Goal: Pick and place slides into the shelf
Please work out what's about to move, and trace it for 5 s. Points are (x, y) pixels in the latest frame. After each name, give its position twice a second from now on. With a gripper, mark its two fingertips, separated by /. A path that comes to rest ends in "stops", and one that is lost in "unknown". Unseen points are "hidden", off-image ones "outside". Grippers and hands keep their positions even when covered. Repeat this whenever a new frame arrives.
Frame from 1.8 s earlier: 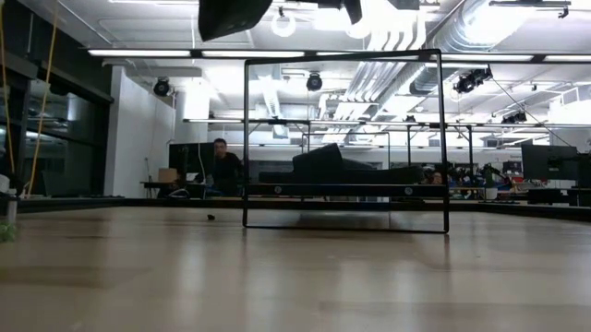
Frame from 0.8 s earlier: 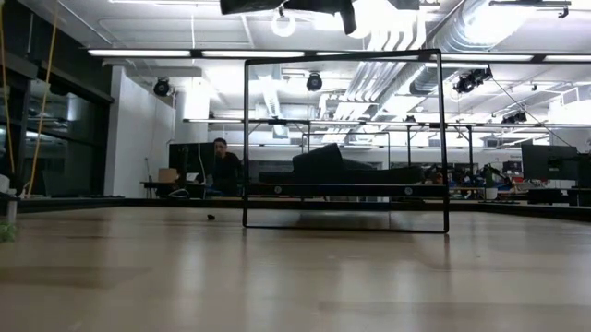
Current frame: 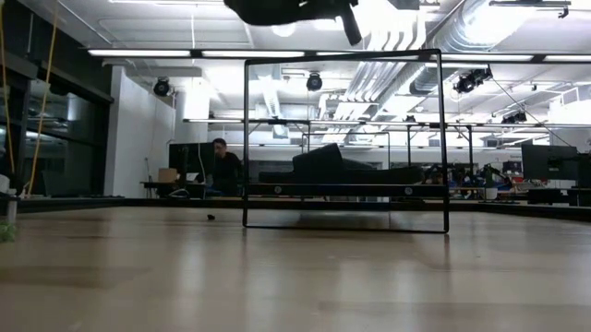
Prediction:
black slide sandal: (291, 3) (301, 14) (328, 55) (340, 61) (352, 69) (357, 99) (357, 125) (351, 149) (355, 149) (365, 145) (367, 145)
black metal shelf: (344, 148) (344, 148) (344, 148) (344, 148) (344, 148) (344, 148) (344, 148) (344, 148) (355, 145) (371, 143) (374, 144)
robot's right gripper: (281, 8)/(283, 12) (299, 31)/(301, 34) (350, 57)/(352, 60) (373, 59)/(374, 62) (397, 63)/(397, 67) (411, 95)/(411, 99) (410, 128)/(410, 132) (405, 149)/(405, 154) (410, 146)/(410, 150) (428, 143)/(427, 148) (422, 150)/(421, 155)

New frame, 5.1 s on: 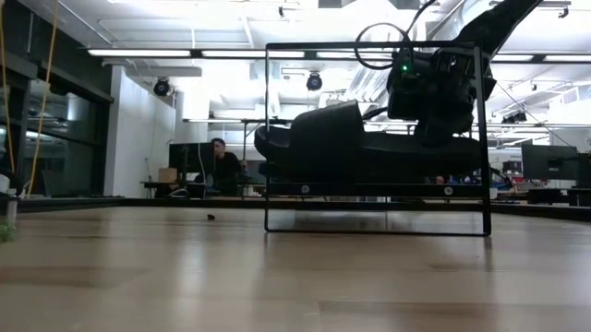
black slide sandal: (368, 146) (368, 145) (369, 149) (368, 153) (359, 160) stops
robot's right gripper: (424, 151)/(423, 155) (430, 149)/(428, 153) (432, 149)/(430, 154) (431, 151)/(428, 165) (411, 130)/(408, 153) (401, 128)/(403, 132) (364, 84)/(370, 92) (362, 82)/(368, 90) (362, 81)/(368, 90) (337, 57)/(337, 74) (365, 11)/(348, 38)

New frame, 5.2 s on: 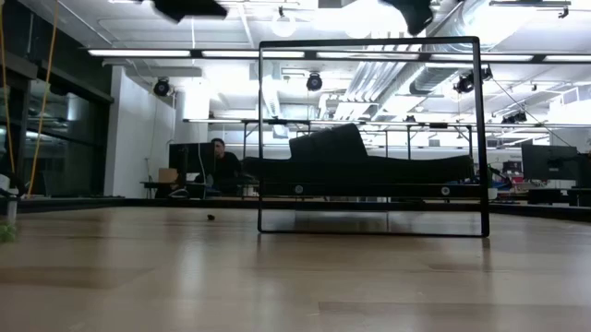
robot's left gripper: (231, 10)/outside (206, 27)/(198, 13) (204, 67)/(194, 54) (197, 88)/(189, 79) (188, 108)/(181, 102) (173, 121)/(167, 119) (165, 124)/(158, 124) stops
robot's right gripper: outside/(374, 7) outside outside/(459, 12) (486, 27)/(456, 45) (485, 42)/(455, 58) (487, 82)/(457, 94) (481, 136)/(458, 139) (482, 145)/(460, 148) (478, 135)/(461, 150) (466, 134)/(454, 146) (462, 141)/(455, 151)

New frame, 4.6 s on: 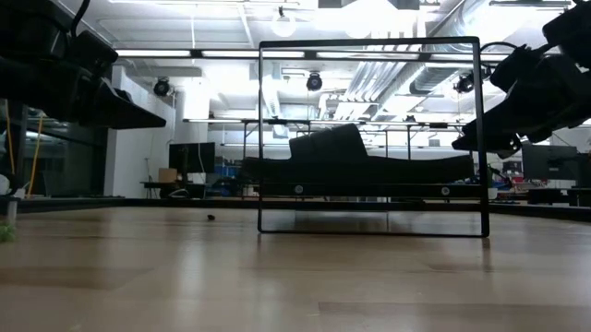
robot's right gripper: (461, 135)/(452, 147) (461, 142)/(455, 151) (460, 145)/(457, 149) (460, 145)/(457, 149) (461, 145)/(458, 149) (462, 145)/(459, 149) (461, 145)/(458, 149) (461, 143)/(456, 151) (464, 142)/(456, 151) (463, 147)/(463, 147) (463, 147)/(462, 147)

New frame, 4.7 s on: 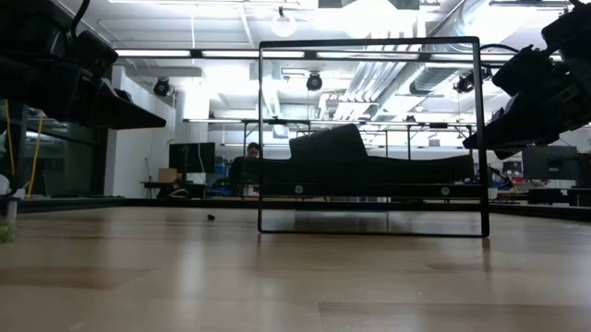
robot's right gripper: (463, 147)/(463, 147) (464, 147)/(464, 147) (465, 143)/(459, 150) (464, 144)/(459, 150) (464, 146)/(461, 149) (464, 144)/(457, 151) (455, 136)/(453, 140) (457, 141)/(454, 144) (461, 145)/(458, 147) stops

